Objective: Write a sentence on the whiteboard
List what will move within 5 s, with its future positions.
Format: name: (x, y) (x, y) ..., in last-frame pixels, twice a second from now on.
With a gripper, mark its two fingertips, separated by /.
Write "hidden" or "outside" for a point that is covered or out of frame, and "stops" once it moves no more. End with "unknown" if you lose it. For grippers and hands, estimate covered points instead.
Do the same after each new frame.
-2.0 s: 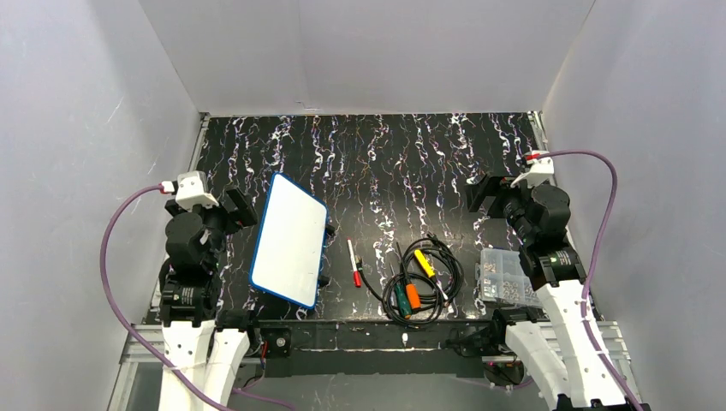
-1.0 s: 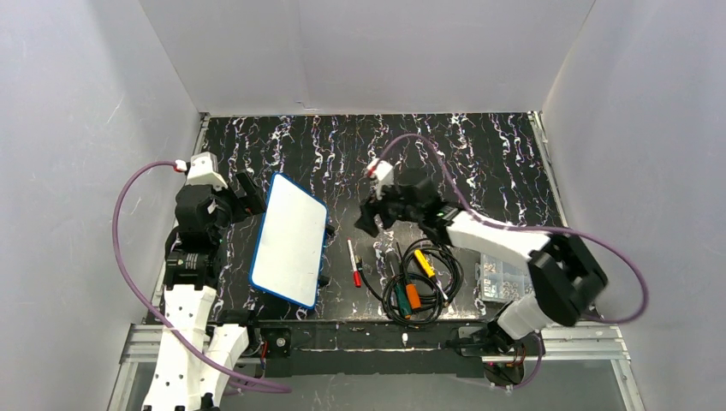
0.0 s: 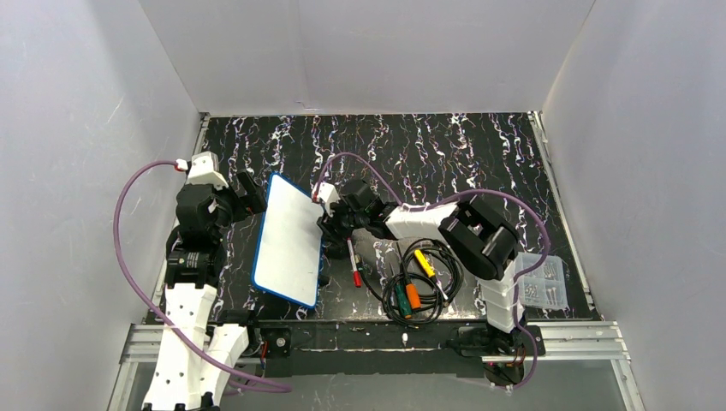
blue-framed whiteboard: (288, 241) (294, 234) (299, 226) (315, 208) (324, 200) stops
robot's left gripper: (226, 195)/(261, 185) (229, 196)/(265, 187) (224, 198)/(260, 188) (222, 198)/(259, 188) (228, 197)/(264, 189) (262, 202)/(293, 202) (323, 252)/(350, 259) (341, 276)/(358, 282) (341, 276)/(352, 280) (341, 276)/(343, 277) (331, 264)/(334, 266)
robot's right gripper: (321, 237)/(328, 224) (325, 231)/(326, 229) (347, 233)/(348, 232) (365, 222)/(366, 221) (366, 220)/(377, 214) (376, 219)/(401, 209) (413, 208)/(441, 204) (414, 209)/(443, 205) (416, 209)/(444, 206) (416, 211)/(443, 208) (385, 244)/(403, 237)

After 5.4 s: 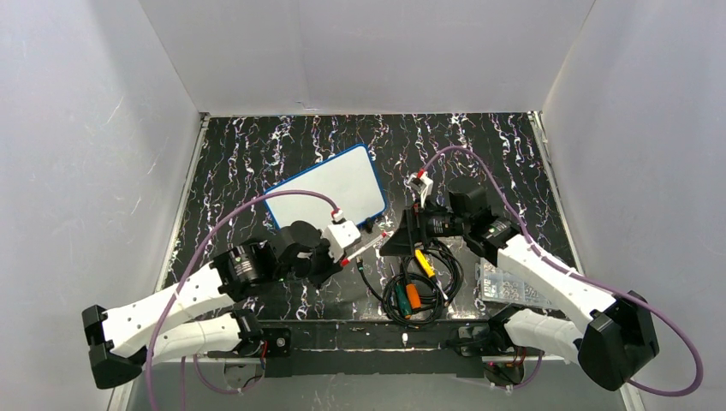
white marker pen: (366, 246) (369, 254) (370, 257) (367, 260) (372, 246) (377, 237) (378, 238) (381, 235) (390, 222) (396, 216) (396, 220)
red marker cap: (345, 262) (347, 269) (348, 272) (345, 274) (351, 250) (355, 238) (354, 239) (343, 238) hidden hidden hidden
robot's left gripper: (341, 264)/(342, 266) (346, 276)/(347, 278) (346, 277)/(347, 279) (341, 267)/(348, 281) (328, 236)/(353, 258) (357, 233)/(368, 242) (360, 234)/(361, 235) (348, 233)/(348, 235) (335, 235)/(337, 236) (343, 276)/(346, 276) (345, 279)/(349, 280)
robot's right gripper: (380, 250)/(390, 241) (368, 265)/(374, 258) (359, 274)/(362, 270) (360, 269)/(361, 269) (371, 247)/(371, 246) (373, 237)/(373, 235) (373, 238)/(373, 236) (379, 236)/(378, 234) (397, 224)/(398, 222) stops

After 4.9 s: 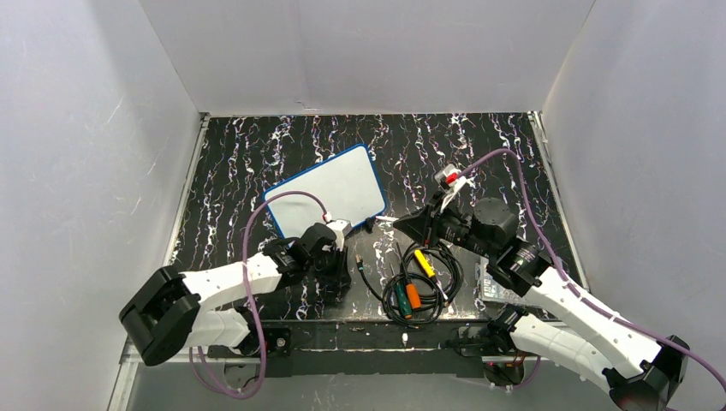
blue-framed whiteboard: (324, 200) (324, 200) (324, 200) (324, 200) (324, 200) (325, 200) (331, 200) (339, 199) stops
white marker pen: (396, 220) (396, 218) (385, 220) (351, 221) (319, 212) (301, 209) (305, 206) (327, 206) (332, 207) (330, 212) (324, 214)
robot's left gripper: (347, 278)/(350, 279) (333, 269)/(358, 277) (302, 207)/(330, 212) (255, 190)/(276, 186) (263, 191)/(271, 189) (266, 191)/(269, 190) (270, 192)/(273, 192) (284, 198)/(286, 199) (287, 207)/(295, 209) (295, 212)/(296, 212) (295, 220)/(297, 221)
robot's right gripper: (394, 221)/(396, 220) (397, 219)/(399, 218) (389, 219)/(390, 218) (351, 227)/(352, 226) (314, 209)/(315, 208) (297, 208)/(298, 207) (298, 206)/(300, 205) (327, 207)/(329, 206) (331, 208)/(333, 207) (329, 215)/(330, 213) (321, 216)/(323, 214)

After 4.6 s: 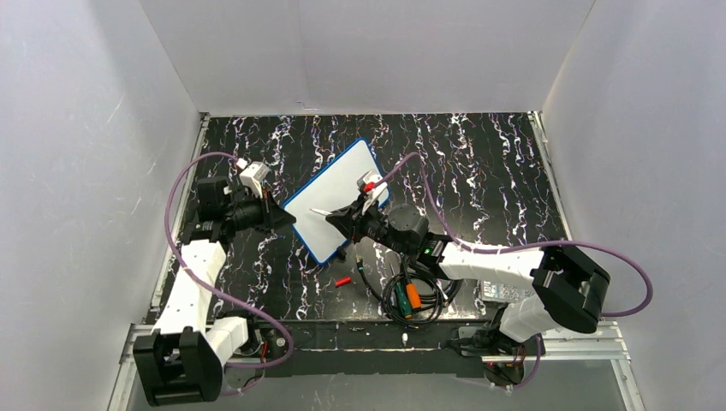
robot's right gripper: (327, 215)/(329, 214) (320, 215)/(321, 213) (317, 213)/(318, 212) (314, 212)/(316, 211) (317, 223)/(318, 221) (323, 223)/(325, 221) (322, 234)/(323, 232) (325, 221)/(327, 219) (322, 221)/(324, 220) (323, 221)/(324, 219) (327, 227)/(329, 225)

